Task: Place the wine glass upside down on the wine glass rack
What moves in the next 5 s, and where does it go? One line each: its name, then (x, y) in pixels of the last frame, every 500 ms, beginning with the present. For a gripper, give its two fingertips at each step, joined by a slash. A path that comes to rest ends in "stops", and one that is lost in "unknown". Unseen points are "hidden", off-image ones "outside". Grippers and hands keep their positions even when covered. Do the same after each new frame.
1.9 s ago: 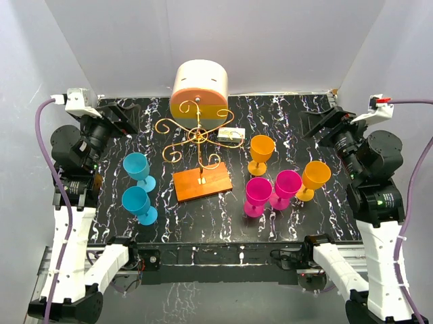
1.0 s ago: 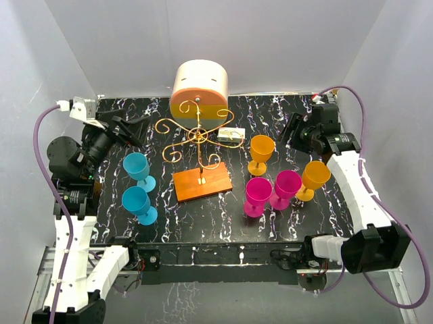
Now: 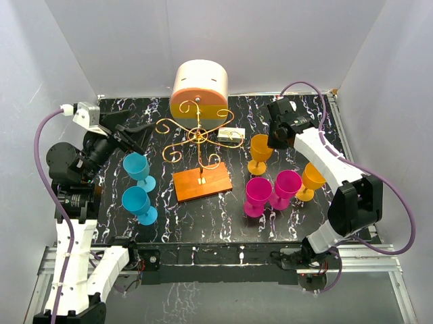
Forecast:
orange wine glass: (260, 153) (265, 148) (290, 121) (300, 108) (299, 99) (290, 99) (282, 100) (276, 102) (273, 101) (258, 99) (256, 113)
robot's left gripper: (130, 111)/(154, 122) (136, 108)/(158, 124) (145, 90)/(161, 106) (194, 82)/(199, 84) (253, 92)/(255, 93) (269, 90)/(268, 89) (267, 82)/(266, 80) (264, 77)/(264, 76) (262, 75)/(262, 75) (254, 76)/(255, 78) (263, 99)/(264, 102)
robot's right gripper: (273, 146)/(275, 147) (280, 143)/(281, 143) (309, 125)/(311, 126) (318, 118)/(319, 119) (317, 110)/(318, 110) (309, 106)/(310, 106) (304, 110)/(305, 110) (290, 119)/(291, 118) (286, 128)/(293, 127) (301, 137)/(316, 132) (287, 115)/(296, 113)

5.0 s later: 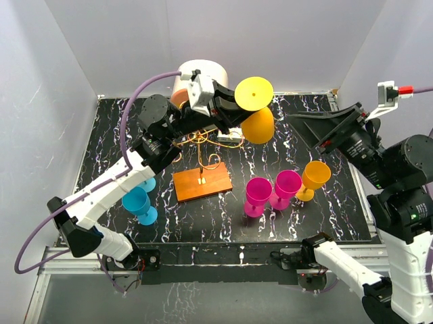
orange wine glass: (256, 114) (257, 115) (263, 114) (268, 112) (270, 109) (263, 110) (253, 114) (240, 117) (226, 119) (216, 122) (217, 124)
robot's left gripper: (263, 100)/(264, 103) (266, 106)/(266, 109) (265, 111)/(266, 114) (260, 104)/(268, 124) (250, 114)/(258, 122) (239, 102)/(241, 100) (228, 102)/(233, 99) (174, 104)/(186, 103) (154, 121)/(171, 118) (135, 120)/(157, 118) (135, 120)/(157, 118)
robot's right gripper: (287, 114)/(296, 112) (271, 103)/(273, 109) (268, 109)/(268, 110) (276, 106)/(276, 107) (279, 104)/(279, 105) (271, 108)/(271, 108) (260, 103)/(260, 104) (242, 103)/(242, 104) (228, 103)/(229, 105) (220, 106)/(220, 108) (222, 109)/(222, 110)

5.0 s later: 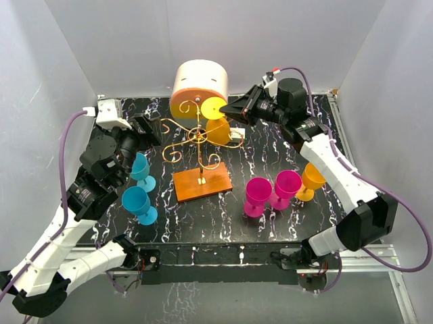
orange wine glass: (216, 124) (227, 126) (230, 124) (228, 130) (228, 132) (225, 131) stops
orange wine glass: (313, 180) (313, 180) (313, 180) (313, 180) (313, 180) (313, 180) (313, 180) (313, 180) (313, 180) (312, 176) (306, 162)
robot's left gripper: (135, 120)/(157, 118) (135, 120)/(157, 118) (136, 121)/(158, 118) (135, 116)/(158, 113) (134, 114)/(157, 111) (134, 113)/(158, 111) (134, 112)/(158, 110) (135, 113)/(160, 111) (136, 117)/(158, 116) (139, 126)/(159, 125) (151, 123)/(170, 124)
robot's right gripper: (221, 109)/(222, 110) (232, 111)/(233, 113) (233, 110)/(233, 112) (225, 107)/(228, 111) (225, 98)/(235, 108) (227, 100)/(239, 110) (239, 98)/(256, 109) (291, 139)/(311, 150) (301, 168)/(314, 175) (305, 172)/(307, 172) (317, 153)/(318, 155)

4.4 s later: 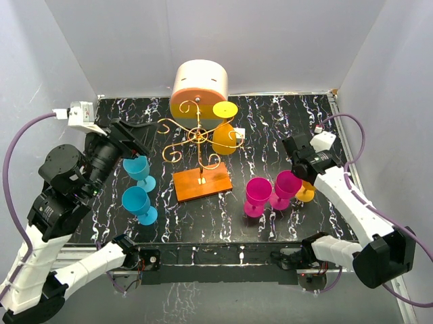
orange wine glass: (313, 180) (308, 166) (302, 153) (297, 139) (288, 114) (279, 99) (272, 98) (273, 98) (274, 97) (263, 115) (262, 140)
robot's left gripper: (138, 123)/(158, 122) (144, 121)/(164, 121) (162, 128)/(184, 133) (179, 130)/(192, 134) (216, 114)/(222, 105) (248, 107)/(254, 94) (260, 94)/(263, 86) (256, 82)/(257, 79) (258, 78)/(259, 77) (254, 91)/(256, 92) (269, 127)/(270, 129)
robot's right gripper: (304, 171)/(310, 174) (312, 160)/(313, 161) (324, 134)/(325, 136) (308, 129)/(309, 130) (306, 105)/(306, 106) (302, 91)/(302, 92) (293, 92)/(293, 93) (290, 102)/(290, 103) (290, 110)/(289, 118) (311, 130)/(316, 138) (288, 125)/(288, 133)

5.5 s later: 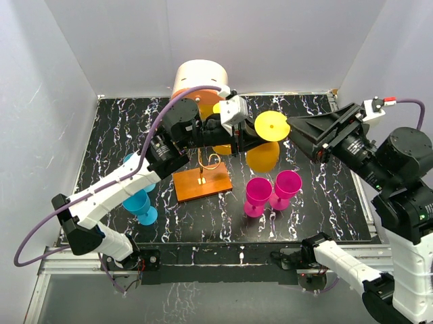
orange wine glass: (266, 146) (265, 148) (269, 146) (271, 147) (266, 152) (258, 153) (254, 155) (249, 149) (245, 143) (237, 141) (231, 144)
robot's left gripper: (274, 135)/(275, 137) (274, 139)/(275, 141) (274, 136)/(275, 143) (248, 138)/(258, 153) (239, 141)/(250, 139) (248, 139)/(253, 135) (249, 135)/(250, 134) (242, 128)/(242, 127) (239, 122)/(240, 121) (231, 120)/(232, 119) (219, 121)/(220, 121)
robot's right gripper: (288, 118)/(288, 132) (281, 131)/(282, 137) (280, 131)/(280, 132) (288, 132)/(288, 133) (275, 140)/(275, 141) (268, 142)/(268, 143) (266, 141)/(267, 145) (276, 139)/(279, 152) (283, 139)/(285, 152) stops

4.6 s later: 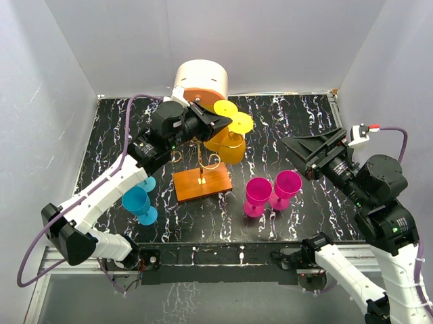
orange wine glass: (235, 140) (231, 145) (227, 150) (231, 154) (233, 150) (229, 146) (233, 150) stops
robot's left gripper: (229, 120)/(230, 119) (219, 122)/(219, 122) (218, 129)/(218, 128) (227, 136)/(228, 135) (232, 132)/(232, 131) (227, 127)/(228, 127) (221, 131)/(223, 129) (213, 132)/(221, 128) (189, 125)/(201, 122) (145, 126)/(161, 124) (138, 127)/(156, 125)
robot's right gripper: (283, 138)/(286, 152) (281, 138)/(284, 153) (280, 140)/(282, 155) (279, 140)/(282, 154) (283, 142)/(286, 157) (284, 144)/(290, 158) (290, 144)/(296, 158) (305, 147)/(312, 162) (289, 166)/(304, 175) (282, 174)/(295, 179) (276, 178)/(286, 181)

